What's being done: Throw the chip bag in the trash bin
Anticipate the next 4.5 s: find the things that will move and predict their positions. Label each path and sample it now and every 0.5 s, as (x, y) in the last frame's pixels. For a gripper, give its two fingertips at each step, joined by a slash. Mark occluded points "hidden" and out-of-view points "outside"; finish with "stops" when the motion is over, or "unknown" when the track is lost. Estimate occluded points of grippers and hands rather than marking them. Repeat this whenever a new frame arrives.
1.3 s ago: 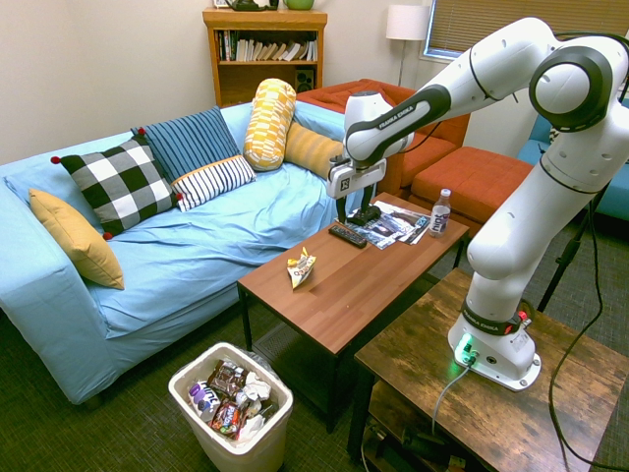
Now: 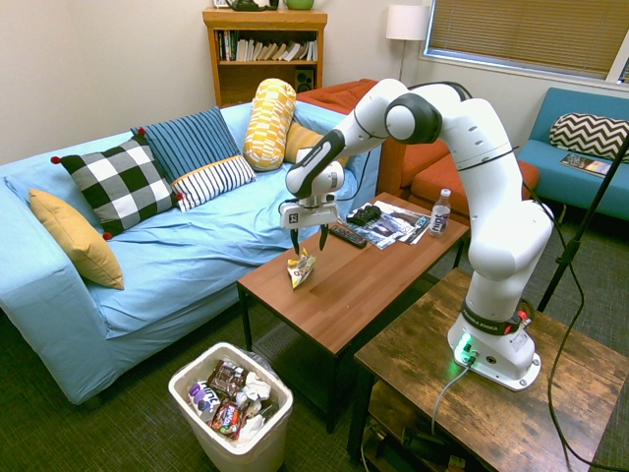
yellow chip bag: (301, 268) (301, 268) (300, 268) (297, 268) (292, 263) (266, 263) (240, 300) (235, 342) (233, 356) (242, 369)
robot gripper: (297, 254)/(321, 250) (294, 268)/(317, 263) (293, 272)/(313, 268) (296, 273)/(302, 271) (294, 266)/(298, 265) (271, 267)/(274, 265) (245, 301)/(248, 298) (237, 341)/(240, 338) (234, 355)/(238, 348) (231, 359)/(241, 336)

